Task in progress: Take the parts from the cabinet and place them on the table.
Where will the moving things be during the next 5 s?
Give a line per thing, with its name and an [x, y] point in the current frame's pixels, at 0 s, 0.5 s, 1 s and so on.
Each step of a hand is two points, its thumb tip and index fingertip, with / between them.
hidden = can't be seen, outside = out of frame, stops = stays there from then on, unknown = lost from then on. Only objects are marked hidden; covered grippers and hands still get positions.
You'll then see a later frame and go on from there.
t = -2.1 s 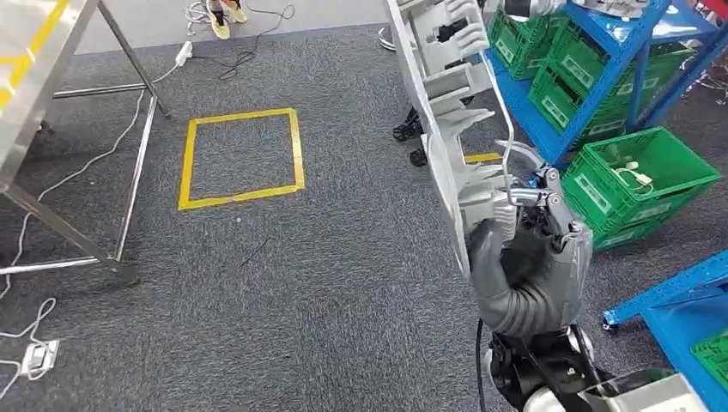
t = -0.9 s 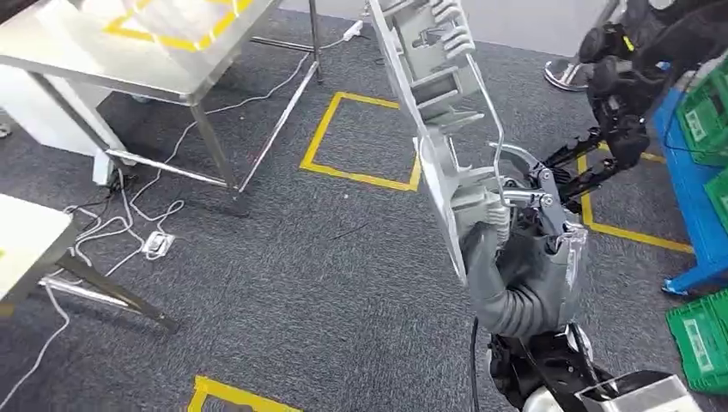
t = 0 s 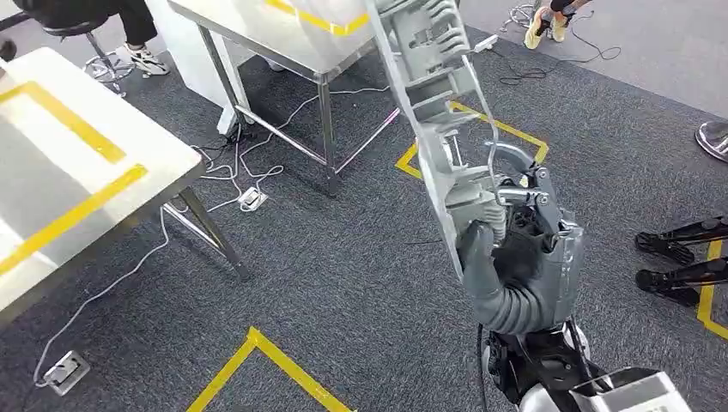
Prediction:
silver wheel cover: [435, 120] [397, 127] [444, 127] [439, 125] [434, 123] [450, 129] [460, 133] [460, 139] [465, 139] [461, 133] [440, 137]
right robot hand: [479, 228]/[479, 198] [441, 236]/[445, 209] [470, 233]/[475, 207] [470, 235]/[474, 209] [470, 236]/[473, 211] [489, 241]/[490, 214] [495, 242]/[497, 216] [503, 252]/[507, 225] [504, 252]/[510, 225] [500, 245]/[505, 220] [489, 248]/[491, 222]

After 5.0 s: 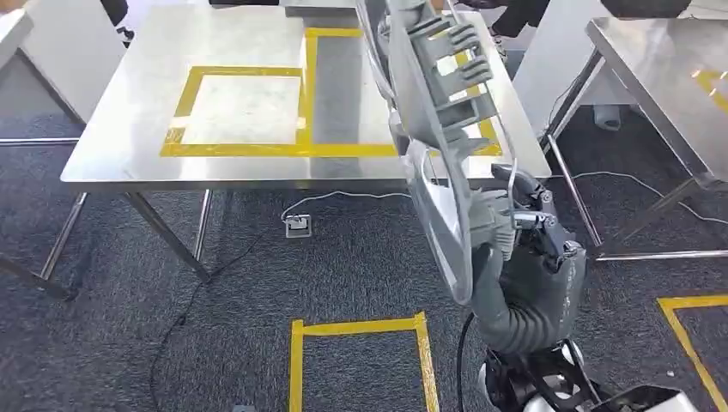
silver wheel cover: [440, 137] [452, 138] [452, 138] [451, 138] [448, 139] [445, 139] [441, 136] [448, 137] [445, 133] [457, 137] [456, 134]
right robot hand: [489, 248]/[491, 222] [499, 252]/[503, 225] [499, 252]/[503, 225] [499, 252]/[502, 226] [498, 254]/[501, 228] [494, 253]/[497, 227] [489, 249]/[492, 223] [493, 249]/[497, 222] [491, 245]/[496, 219] [502, 248]/[507, 222] [500, 245]/[505, 219]

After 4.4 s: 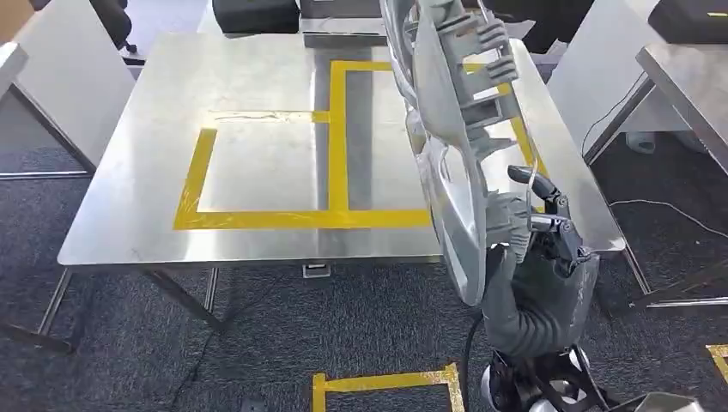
silver wheel cover: [457, 138] [456, 135] [456, 132] [447, 129] [424, 146] [453, 165] [466, 170] [480, 175] [497, 171] [558, 189] [584, 197]
right robot hand: [503, 249]/[507, 223] [500, 245]/[506, 220] [498, 241]/[504, 216] [489, 236]/[496, 212] [464, 199]/[461, 175] [478, 197]/[474, 172] [485, 199]/[481, 174] [493, 202]/[489, 176] [510, 204]/[494, 175] [554, 221]/[537, 194] [573, 228]/[555, 202]

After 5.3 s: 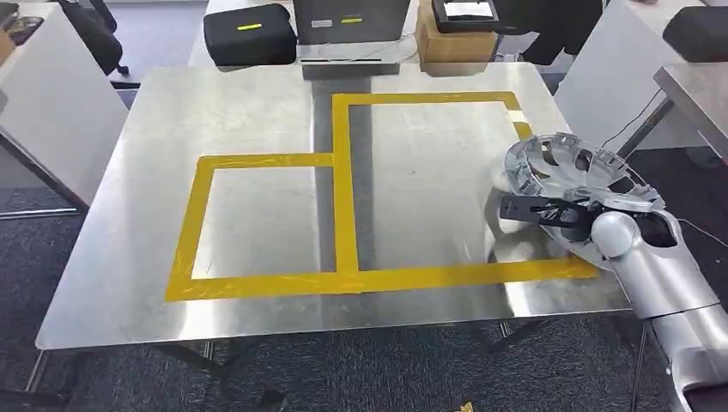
silver wheel cover: [585, 198] [469, 186] [362, 185] [302, 222] [310, 228] [331, 214] [352, 201] [371, 190] [388, 185] [404, 180] [405, 191]
right robot hand: [574, 229]/[555, 203] [463, 203]/[450, 180] [363, 194]/[356, 173] [325, 249]/[313, 226] [333, 268]/[319, 245] [349, 252]/[337, 229] [366, 236]/[355, 212] [381, 224]/[373, 200] [396, 219]/[388, 194] [409, 212]/[403, 188] [411, 215]/[400, 181]

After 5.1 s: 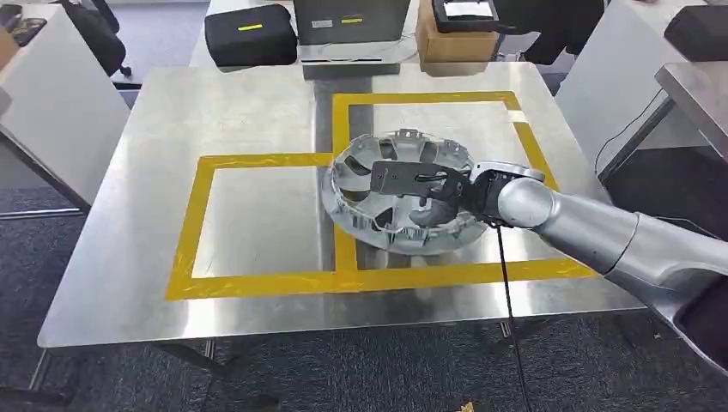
silver wheel cover: [404, 195] [404, 203] [407, 204] [412, 205] [383, 183] [405, 163] [389, 139] [395, 113] [401, 87] [399, 79] [373, 69]
right robot hand: [411, 216]/[398, 180] [416, 231]/[384, 148] [395, 223]/[413, 110] [449, 277]/[461, 179] [445, 269]/[452, 174] [452, 271]/[457, 178] [455, 261]/[479, 192] [443, 312]/[471, 266] [430, 364]/[462, 340] [428, 410]/[445, 385] outside

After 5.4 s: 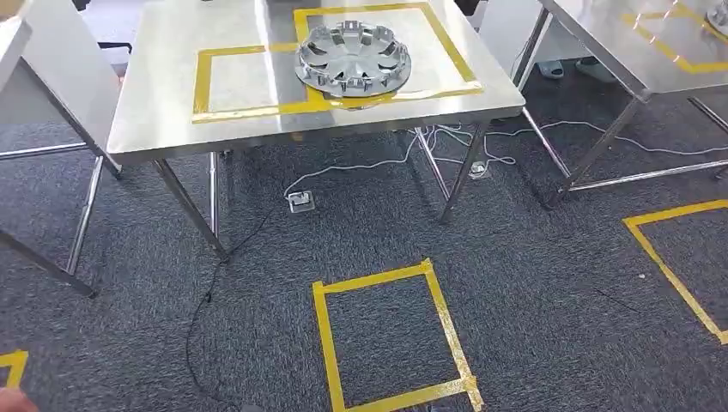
silver wheel cover: [353, 61] [272, 61] [185, 70] [92, 97] hidden hidden hidden hidden hidden hidden hidden

